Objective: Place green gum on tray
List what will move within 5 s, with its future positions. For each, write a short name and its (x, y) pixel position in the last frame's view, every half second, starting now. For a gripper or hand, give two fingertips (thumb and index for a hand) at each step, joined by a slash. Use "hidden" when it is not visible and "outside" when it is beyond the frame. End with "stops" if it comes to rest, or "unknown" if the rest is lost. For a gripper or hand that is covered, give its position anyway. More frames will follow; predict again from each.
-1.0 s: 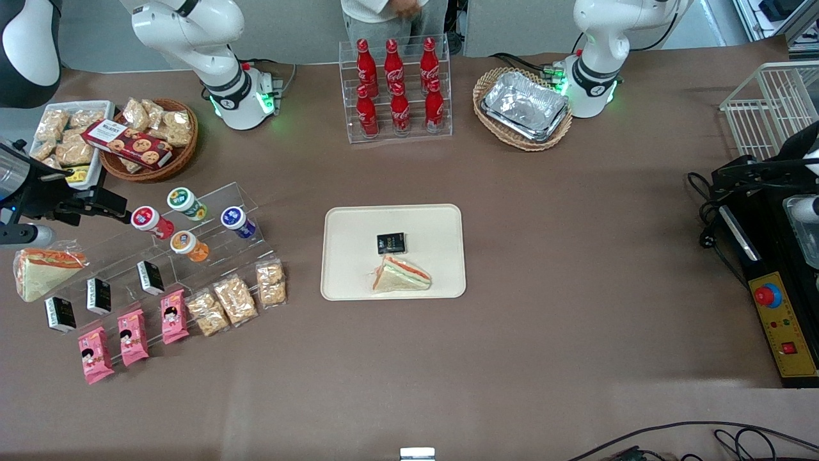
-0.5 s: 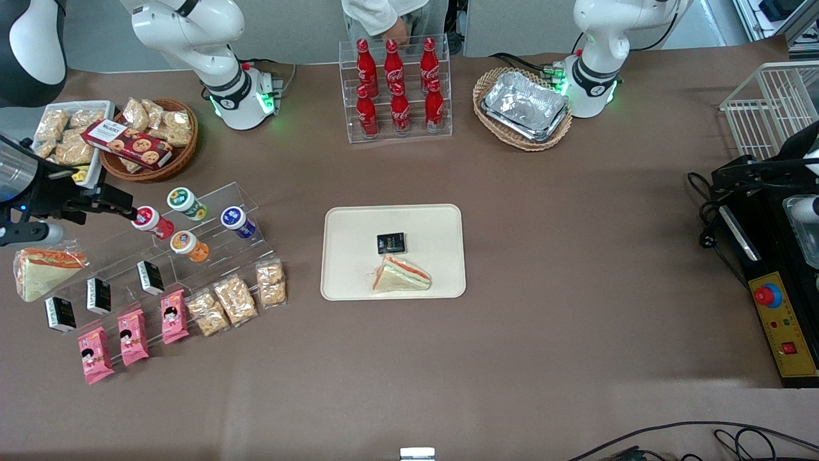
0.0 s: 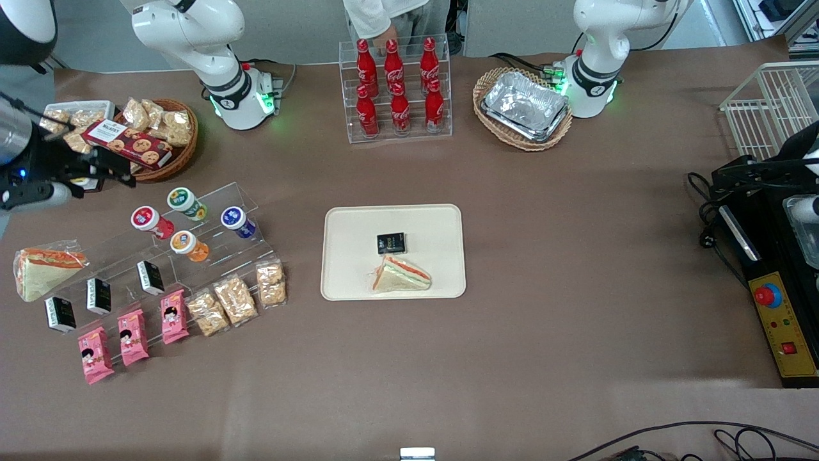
green gum bottle: (187, 204) (187, 204) (187, 204) (187, 204) (187, 204) (192, 205) (191, 205) (172, 200) (151, 194) (215, 188) (298, 202)
human hand on the left: (389, 42)/(383, 50) (412, 37)/(406, 45) (424, 35)/(414, 43) (433, 26)/(423, 34) (428, 15)/(420, 24) (424, 14)/(416, 24) (420, 21)/(411, 32) (406, 30)/(399, 41) (391, 40)/(385, 50) (369, 45)/(365, 55) (370, 39)/(367, 50)
gripper: (87, 192)/(134, 182) (101, 166)/(145, 155) (142, 185)/(180, 175) (161, 198)/(197, 188) (167, 202)/(202, 192) (178, 201)/(205, 193) (182, 201)/(202, 195) (150, 198)/(174, 190) (114, 189)/(142, 180) (208, 173)/(235, 171) (289, 189)/(314, 190)

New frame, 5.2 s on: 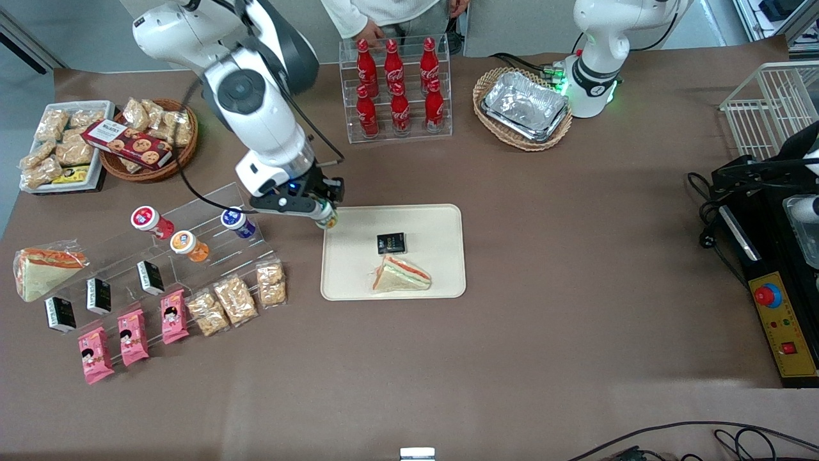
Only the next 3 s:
green gum bottle: (324, 215) (337, 228) stops
human hand on the left: (380, 33)/(377, 45) (395, 25)/(391, 37) (391, 34)/(387, 45) (386, 42)/(382, 51) stops
human hand on the right: (452, 9)/(450, 18) (423, 5)/(421, 14) (418, 8)/(416, 18) (412, 10)/(411, 22) stops
gripper: (313, 204)/(336, 206) (327, 218)/(347, 221) (336, 220)/(355, 223) (330, 220)/(361, 226) (321, 206)/(357, 213) (275, 168)/(321, 170) (143, 212)/(193, 202)

